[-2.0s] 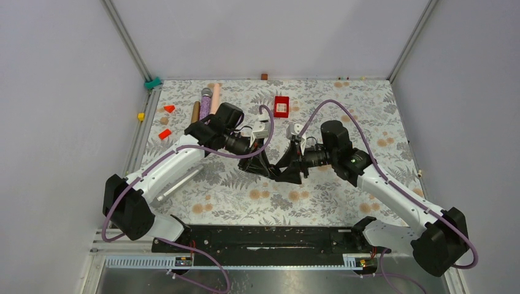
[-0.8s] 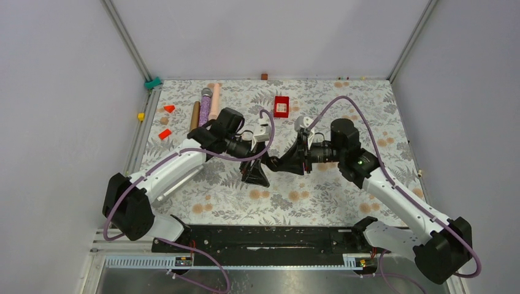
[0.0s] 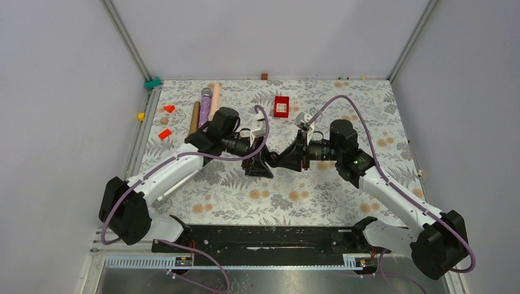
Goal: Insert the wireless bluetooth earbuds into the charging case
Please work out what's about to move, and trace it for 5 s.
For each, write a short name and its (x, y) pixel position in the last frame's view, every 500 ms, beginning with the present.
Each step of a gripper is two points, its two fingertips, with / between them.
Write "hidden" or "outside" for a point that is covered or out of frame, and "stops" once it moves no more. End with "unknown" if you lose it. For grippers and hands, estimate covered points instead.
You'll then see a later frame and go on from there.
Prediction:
robot's right gripper: (276, 163)/(277, 158) (275, 163)/(276, 158) (275, 164)/(276, 159) (277, 164)/(279, 157) (281, 159)/(283, 151) (286, 155)/(290, 145) (291, 148)/(297, 139) (298, 132)/(309, 126) (309, 141)/(320, 139) (311, 143)/(322, 143) (314, 140)/(325, 139)

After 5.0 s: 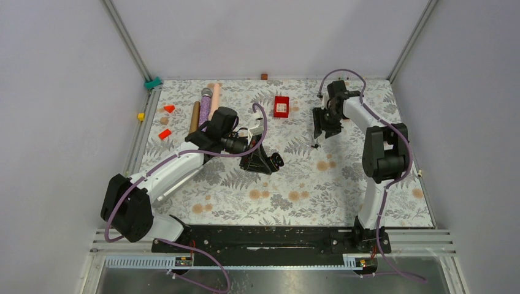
black earbud: (340, 125) (340, 125) (340, 125) hidden hidden hidden hidden hidden hidden hidden (327, 136)
robot's right gripper: (315, 137)/(326, 137) (331, 118)/(345, 111) (331, 118)/(346, 113) (329, 129)/(341, 125) (326, 133)/(335, 130) (328, 136)/(334, 134) (327, 133)/(333, 131) (328, 126)/(335, 124) (328, 134)/(333, 132) (328, 139)/(331, 138) (324, 139)/(329, 138)

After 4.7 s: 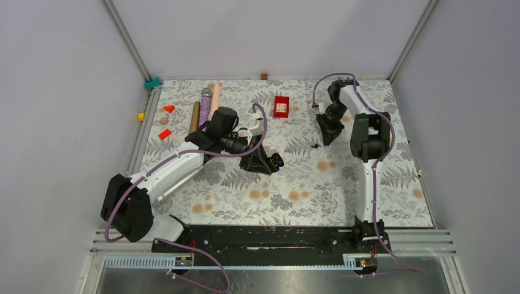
robot's right gripper: (325, 145)/(327, 145) (325, 130)/(331, 125) (327, 138)/(329, 132) (327, 141)/(328, 134) (327, 140)/(327, 134) (329, 143)/(327, 135) (330, 139)/(327, 132) (328, 141)/(326, 137) (328, 140)/(327, 138) (333, 146)/(333, 142) (315, 169)/(314, 166)

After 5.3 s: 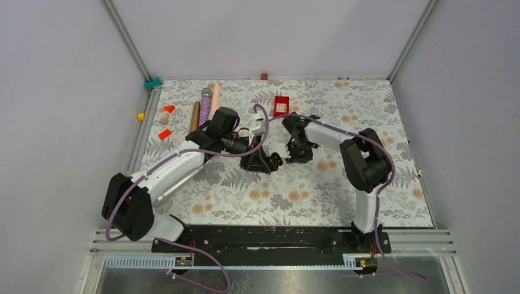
robot's right gripper: (305, 162)/(304, 159) (305, 163)/(302, 143) (324, 136)/(338, 116) (309, 150)/(316, 139) (304, 153)/(310, 148) (302, 159)/(309, 156) (300, 158)/(307, 156) (300, 159)/(306, 156) stops

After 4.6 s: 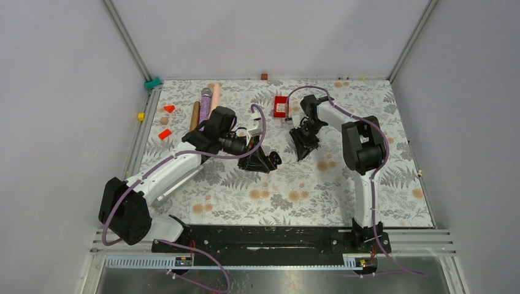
black charging case: (275, 158) (274, 158) (274, 157) (271, 148) (265, 132) (260, 125) stops
black earbud: (300, 158) (300, 156) (301, 153) (298, 140) (295, 128) (291, 112) (283, 108) (274, 115) (269, 117) stops
robot's left gripper: (270, 166)/(270, 170) (270, 166)/(270, 170) (270, 164)/(270, 168) (269, 158)/(271, 161) (263, 137)/(266, 142) (256, 126)/(258, 130) (262, 132)/(263, 136) stops
robot's right gripper: (299, 159)/(303, 157) (300, 159)/(302, 158) (302, 151)/(304, 150) (311, 121)/(314, 120) (298, 125)/(299, 123) (295, 107)/(297, 105) (283, 108)/(285, 106) (273, 116)/(275, 114) (269, 118)/(271, 117) stops

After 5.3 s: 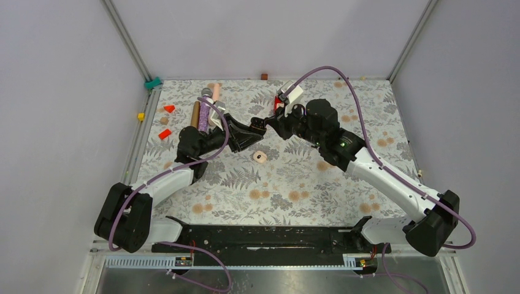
black charging case: (258, 125) (257, 124) (256, 125) (256, 125) (256, 126) (257, 128) (250, 127) stops
black earbud: (266, 120) (264, 121) (264, 122) (265, 123) (265, 125) (268, 134) (273, 144) stops
robot's left gripper: (262, 132)/(263, 135) (261, 131)/(262, 134) (260, 132)/(261, 135) (259, 132)/(261, 136) (259, 132)/(261, 136) (259, 135)/(261, 138) (253, 134)/(255, 138) stops
robot's right gripper: (267, 120)/(269, 119) (266, 121)/(267, 119) (266, 123)/(268, 121) (266, 124)/(269, 123) (267, 128)/(270, 127) (269, 126)/(271, 125) (275, 122)/(282, 115) (271, 122)/(276, 116) (274, 140)/(282, 132) (310, 138)/(319, 132) (287, 129)/(294, 124)

